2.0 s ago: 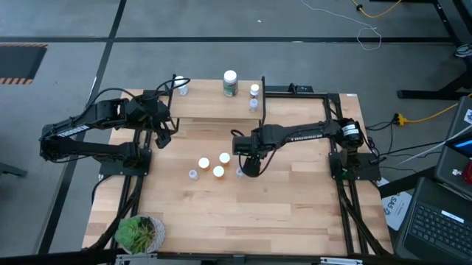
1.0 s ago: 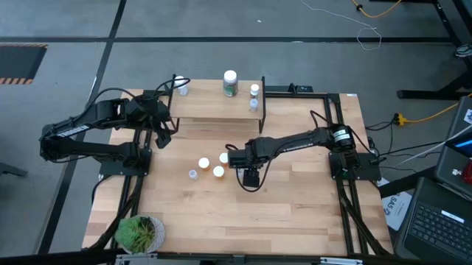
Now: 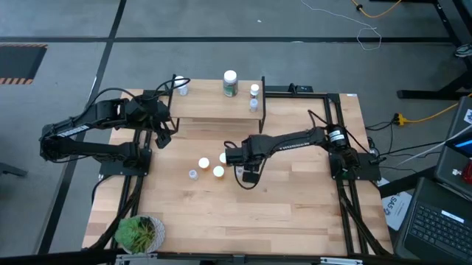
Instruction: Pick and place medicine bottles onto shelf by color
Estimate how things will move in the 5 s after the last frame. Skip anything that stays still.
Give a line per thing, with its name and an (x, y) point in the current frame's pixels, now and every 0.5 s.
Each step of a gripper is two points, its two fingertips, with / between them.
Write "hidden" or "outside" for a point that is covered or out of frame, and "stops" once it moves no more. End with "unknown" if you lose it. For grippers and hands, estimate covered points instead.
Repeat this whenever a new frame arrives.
robot's right gripper: (251, 164)/(252, 157) (235, 123)/(236, 116) (240, 109)/(242, 103) (242, 107)/(244, 102) (239, 109)/(243, 98) (236, 114)/(241, 103) (236, 157)/(238, 143) (238, 176)/(240, 163) (238, 176)/(240, 164) (236, 172)/(237, 166) (220, 123)/(221, 116)

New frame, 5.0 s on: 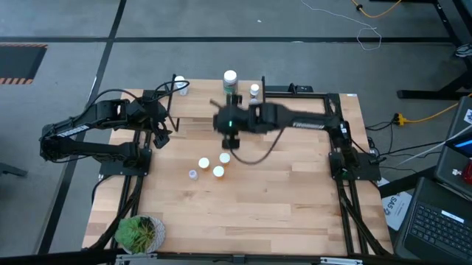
robot's left gripper: (167, 120)/(173, 131) (167, 120)/(173, 131) (168, 120)/(174, 131) (168, 120)/(174, 131) (168, 120)/(174, 131) (180, 146)/(180, 158) (184, 164)/(184, 176) (192, 166)/(193, 178) (195, 166)/(196, 179) (195, 168)/(196, 179) (195, 163)/(196, 168)
robot's right gripper: (220, 123)/(221, 116) (226, 104)/(228, 98) (229, 107)/(231, 101) (224, 104)/(228, 93) (218, 136)/(218, 123) (248, 148)/(248, 135) (252, 142)/(252, 129) (270, 135)/(272, 120) (277, 144)/(281, 132) (271, 151)/(274, 141) (270, 151)/(273, 141)

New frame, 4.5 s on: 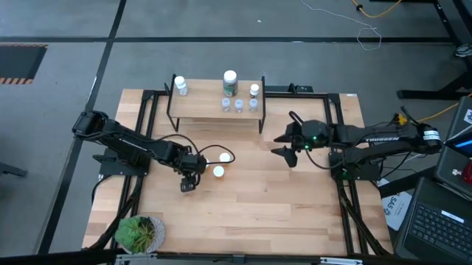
robot's left gripper: (195, 168)/(196, 179) (195, 163)/(196, 168) (198, 109)/(199, 115) (190, 84)/(193, 89) (200, 88)/(203, 92) (201, 82)/(204, 88) (201, 81)/(205, 87) (200, 82)/(204, 89) (189, 113)/(191, 121) (167, 129)/(169, 137) (164, 130)/(167, 138)
robot's right gripper: (271, 151)/(274, 141) (270, 151)/(273, 141) (270, 147)/(273, 138) (269, 147)/(273, 137) (269, 147)/(273, 137) (269, 147)/(273, 138) (269, 147)/(273, 138) (269, 147)/(273, 138) (268, 146)/(272, 137) (249, 156)/(251, 146) (232, 167)/(234, 155)

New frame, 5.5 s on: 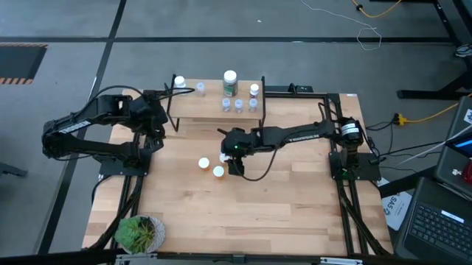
orange pill bottle with white cap: (225, 160) (225, 160) (225, 160) (225, 160) (225, 160) (222, 154) (208, 128) (212, 110) (214, 106) stops
robot's right gripper: (225, 162)/(226, 149) (223, 165)/(224, 151) (224, 163)/(225, 148) (224, 166)/(225, 151) (223, 166)/(224, 154) (223, 162)/(224, 152) (204, 137)/(205, 126) (210, 111)/(212, 101) (214, 111)/(216, 102) (213, 110)/(216, 98) (210, 99)/(215, 87)

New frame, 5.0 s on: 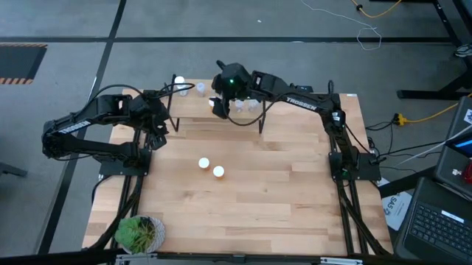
robot's left gripper: (167, 125)/(169, 132) (167, 125)/(169, 132) (167, 125)/(169, 132) (167, 124)/(170, 132) (167, 124)/(170, 132) (168, 124)/(171, 131) (169, 123)/(171, 131) (173, 123)/(176, 131) (186, 138)/(186, 146) (192, 156)/(190, 164) (198, 162)/(196, 171)
robot's right gripper: (210, 99)/(215, 87) (252, 141)/(253, 128) (260, 160)/(260, 146) (286, 156)/(285, 143) (300, 155)/(298, 143) (297, 154)/(296, 143) stops

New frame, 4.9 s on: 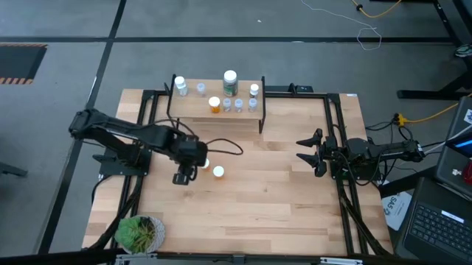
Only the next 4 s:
robot's left gripper: (197, 162)/(195, 170) (203, 165)/(201, 173) (211, 164)/(208, 172) (217, 168)/(214, 176) (217, 168)/(215, 176) (218, 166)/(216, 175) (223, 164)/(220, 178) stops

